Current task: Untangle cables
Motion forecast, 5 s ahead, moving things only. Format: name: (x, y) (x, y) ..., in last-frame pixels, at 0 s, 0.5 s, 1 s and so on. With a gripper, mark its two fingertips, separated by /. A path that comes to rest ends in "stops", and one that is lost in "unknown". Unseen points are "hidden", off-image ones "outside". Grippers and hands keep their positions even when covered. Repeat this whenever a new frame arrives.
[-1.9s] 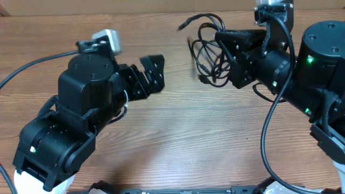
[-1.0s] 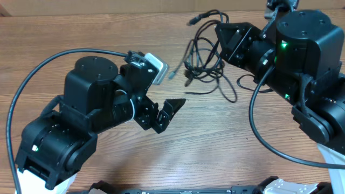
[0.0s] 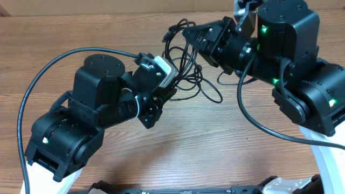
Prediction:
thick black cable: (187, 74) (185, 78) (183, 82) (181, 86) (177, 91) (177, 89) (168, 97) (168, 113) (165, 118) (155, 109) (151, 105)
thin black cable with silver USB plug: (183, 62) (182, 66) (180, 70) (179, 74) (175, 80) (177, 80) (168, 86) (167, 100) (163, 104) (152, 93) (146, 84)
thin black cable with dark plugs: (191, 70) (189, 75) (187, 80) (184, 85) (181, 89) (181, 86) (172, 94) (175, 109) (172, 113) (158, 99) (151, 88)
robot's left gripper: (171, 87)/(175, 90) (170, 89)/(173, 92) (168, 85)/(184, 103) (169, 85)/(185, 103) (167, 83)/(183, 101) (154, 72)/(173, 89) (157, 76)/(163, 80) (157, 78)/(158, 78) (153, 79)/(153, 79) (136, 55)/(136, 55) (124, 40)/(124, 40)
robot's right gripper: (188, 35)/(188, 35) (216, 46)/(216, 46) (214, 45)/(214, 45) (176, 50)/(176, 50) (171, 56)/(171, 56) (173, 55)/(173, 55) (162, 61)/(162, 61) (161, 53)/(189, 69) (187, 50)/(219, 55) (181, 88)/(203, 66) (177, 105)/(190, 85)

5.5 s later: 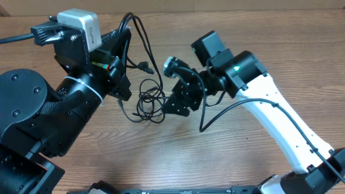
thick black cable: (150, 103) (145, 104) (152, 96) (196, 68) (168, 83) (93, 127) (84, 132) (119, 128) stops
thin black cable with silver USB plug: (143, 78) (138, 75) (141, 74) (158, 59) (126, 72) (62, 105) (84, 105) (139, 92) (148, 96) (161, 93) (161, 93)
thin black cable with dark plugs: (147, 81) (142, 78) (145, 76) (164, 59) (133, 74) (70, 110) (91, 113) (135, 96) (143, 100) (154, 97) (154, 97)
robot's left gripper: (127, 31)/(127, 32) (126, 28)/(126, 29) (123, 32)/(123, 32) (107, 39)/(107, 39) (74, 44)/(74, 44) (9, 55)/(9, 55) (76, 36)/(77, 36) (140, 5)/(141, 5) (124, 32)/(150, 28) (117, 65)/(146, 65) (76, 85)/(116, 88)
robot's right gripper: (164, 111)/(172, 94) (154, 116)/(158, 106) (165, 97)/(165, 97) (229, 65)/(229, 65) (274, 66)/(274, 66) (286, 67)/(286, 67) (252, 59)/(255, 60) (207, 74)/(213, 72) (188, 101)/(197, 95) (171, 123)/(178, 109) (153, 126)/(160, 112)

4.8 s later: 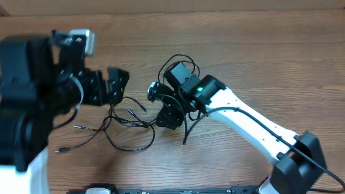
thick black cable: (118, 130) (118, 130) (118, 130) (118, 132) (147, 103) (153, 99) (164, 104) (164, 104) (171, 113) (177, 118) (183, 101)
thin black cable with silver USB plug: (161, 93) (161, 93) (161, 93) (162, 94) (171, 86) (179, 88) (184, 92) (185, 93) (184, 101) (183, 107) (187, 103)
thin black cable with dark plugs: (154, 97) (154, 97) (154, 97) (155, 98) (168, 87) (174, 90) (180, 95) (181, 96) (185, 108) (187, 122) (187, 121)
robot's left gripper: (91, 74)/(127, 76) (75, 98)/(114, 99) (78, 102)/(117, 102) (80, 102)/(118, 103) (80, 102)/(118, 103) (86, 95)/(123, 95) (102, 89)/(135, 88) (104, 78)/(136, 85) (122, 75)/(145, 94) (132, 76)/(152, 95) (154, 82)/(171, 107)
robot's right gripper: (159, 124)/(166, 110) (142, 127)/(148, 111) (135, 139)/(139, 127) (136, 129)/(136, 129) (151, 80)/(151, 80) (162, 68)/(162, 68) (174, 71)/(174, 71) (171, 74)/(171, 74) (183, 73)/(183, 73) (181, 74)/(181, 74) (202, 33)/(202, 33)

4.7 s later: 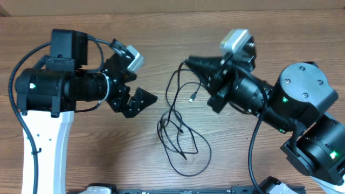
thick black cable: (177, 116) (187, 91) (170, 92) (165, 70) (160, 48) (156, 33) (150, 41) (151, 39) (152, 39) (154, 38) (156, 38)
thin black cable with silver USB plug: (183, 108) (189, 100) (186, 99) (181, 97) (177, 95) (175, 93) (174, 94) (175, 94) (176, 94) (183, 96) (191, 94)
thin black cable with dark plugs: (187, 127) (188, 117) (185, 120) (180, 116) (176, 112) (174, 109) (173, 110) (173, 110) (174, 110) (181, 107) (195, 101)
robot's left gripper: (138, 78)/(157, 99) (160, 78)/(176, 106) (170, 87)/(171, 88) (165, 84)/(165, 85) (156, 48)/(156, 48) (139, 20)/(139, 20) (140, 31)/(140, 31) (147, 31)/(147, 31) (148, 28)/(149, 28) (146, 29)/(146, 29) (131, 30)/(131, 30)
robot's right gripper: (190, 58)/(190, 58) (199, 33)/(199, 33) (186, 45)/(186, 45) (226, 30)/(227, 29) (214, 58)/(240, 48) (200, 84)/(217, 69) (172, 96)/(179, 77) (164, 87)/(167, 78) (162, 77)/(163, 76) (175, 66)/(175, 66) (212, 47)/(212, 47)

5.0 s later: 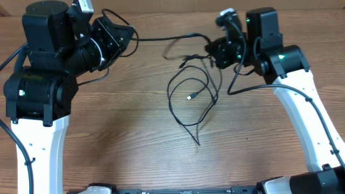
thick black cable: (156, 38) (157, 41) (109, 81) (125, 74) (141, 66) (156, 59) (176, 56) (197, 52) (238, 57) (285, 64) (325, 70)
thin black cable with dark plugs: (195, 101) (202, 100) (198, 99) stops
robot's left gripper: (131, 30)/(131, 30) (126, 32)/(126, 32) (120, 30)/(120, 30) (130, 39)/(130, 39) (128, 44)/(128, 44) (140, 38)/(140, 38) (152, 37)/(152, 37) (155, 43)/(159, 38) (154, 51)/(160, 46) (151, 54)/(161, 49) (150, 59)/(160, 54)
robot's right gripper: (212, 47)/(212, 47) (259, 45)/(259, 45) (248, 47)/(261, 47) (210, 75)/(218, 67) (177, 91)/(177, 74) (163, 80)/(163, 63) (164, 64)/(164, 64) (197, 30)/(197, 30) (270, 14)/(270, 14) (343, 22)/(343, 22) outside

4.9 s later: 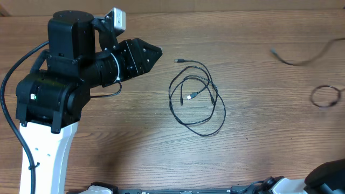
thick black cable: (322, 70) (337, 70) (343, 69) hidden hidden hidden (344, 69) stops
robot's left gripper: (150, 57)/(160, 52) (149, 62)/(160, 57) (146, 62)/(162, 61) (149, 63)/(164, 65) (149, 81)/(160, 85) (157, 106)/(169, 113) (153, 108)/(165, 113) (144, 108)/(154, 111) (130, 103)/(155, 105) (125, 99)/(164, 103) (127, 98)/(166, 101)
robot's right gripper: outside outside outside (296, 23)/(318, 22) (253, 59)/(276, 60) (246, 89)/(269, 94) (235, 91)/(263, 92) (215, 94)/(243, 95) (211, 99)/(238, 103) (212, 110)/(234, 114) (219, 108)/(220, 108)

